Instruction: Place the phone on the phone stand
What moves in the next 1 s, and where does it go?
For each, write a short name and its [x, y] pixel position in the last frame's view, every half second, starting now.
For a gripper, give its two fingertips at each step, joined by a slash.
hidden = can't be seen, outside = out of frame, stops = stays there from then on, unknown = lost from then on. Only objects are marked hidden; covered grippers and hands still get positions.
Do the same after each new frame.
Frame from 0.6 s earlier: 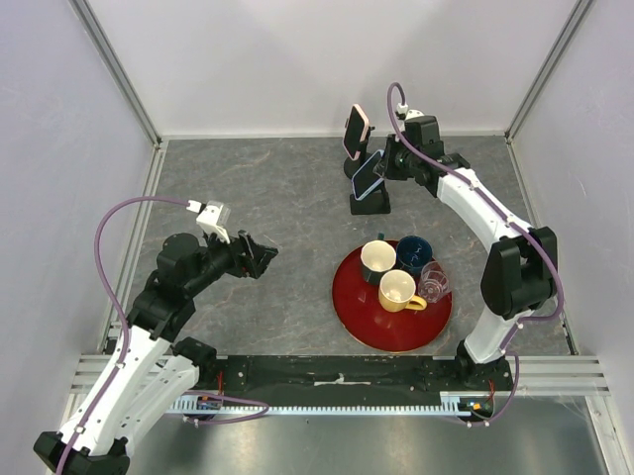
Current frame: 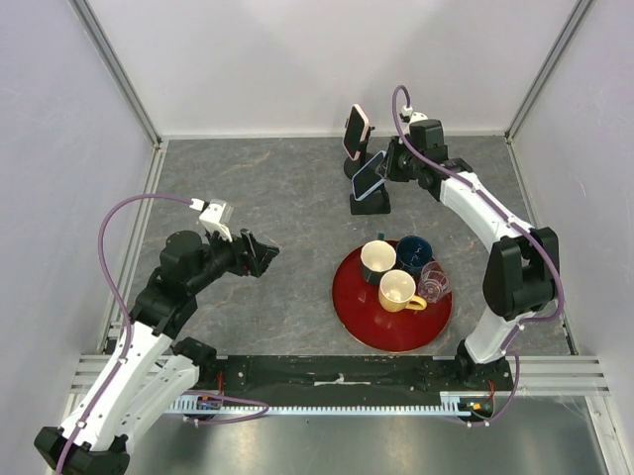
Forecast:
robot's right gripper: [381, 171]/[385, 171] [382, 172]/[387, 172] [380, 181]/[401, 181]

